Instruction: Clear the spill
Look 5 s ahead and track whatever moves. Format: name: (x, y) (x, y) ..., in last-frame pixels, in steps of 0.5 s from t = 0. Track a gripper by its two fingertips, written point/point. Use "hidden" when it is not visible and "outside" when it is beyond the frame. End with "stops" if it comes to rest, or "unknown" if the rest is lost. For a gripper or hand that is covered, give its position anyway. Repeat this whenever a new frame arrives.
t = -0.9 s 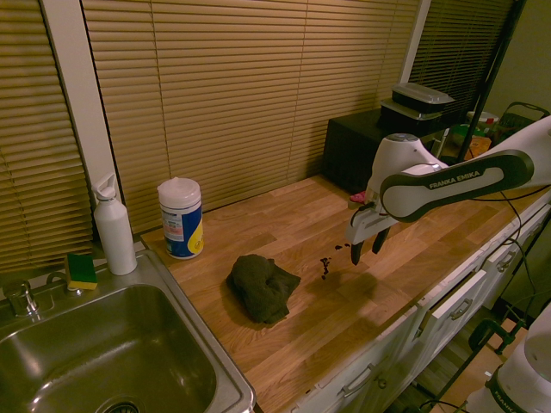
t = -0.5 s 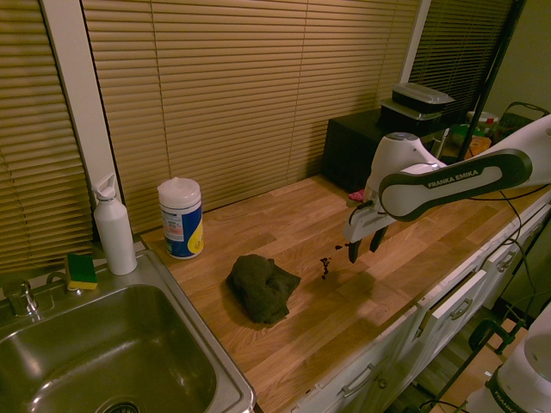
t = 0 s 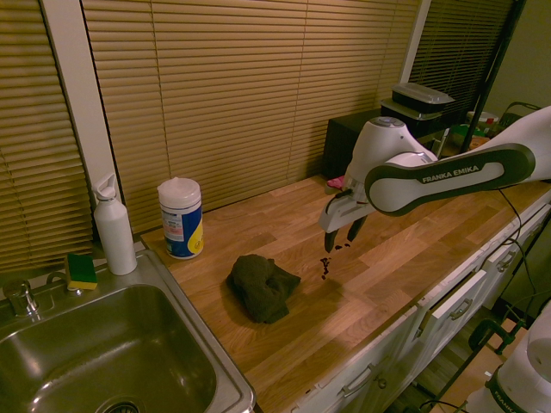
dark green cloth: (263, 288) (263, 288) (263, 288) (263, 288) (263, 288) (263, 288) (263, 288) (269, 284) (289, 279) (312, 270) (331, 257)
gripper: (352, 238)/(331, 249) (306, 242)/(281, 253) (274, 257)/(246, 266) (275, 269)/(245, 277) (278, 273)/(249, 281) (276, 275)/(250, 282) (269, 276)/(255, 280) (271, 274)/(264, 276) (295, 269)/(288, 272) (321, 259)/(314, 261) (341, 247)/(334, 248)

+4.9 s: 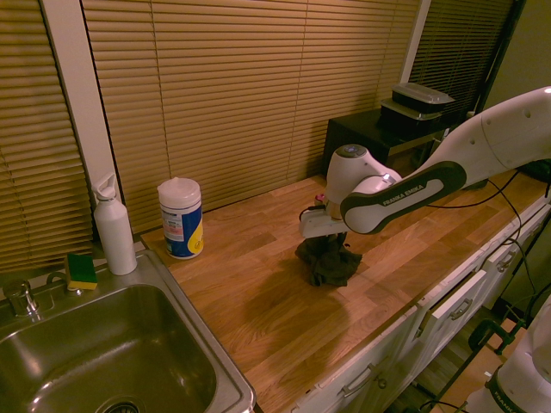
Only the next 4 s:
dark green cloth: (329, 259) (346, 246) (351, 243) (351, 243) (350, 244) (321, 255) (292, 266) (264, 279) (259, 282)
gripper: (337, 249)/(331, 250) (356, 238)/(349, 239) (359, 237)/(353, 237) (359, 237)/(353, 237) (356, 237)/(350, 238) (327, 249)/(320, 250) (295, 253)/(288, 255) (258, 269)/(251, 272) (255, 270)/(248, 273)

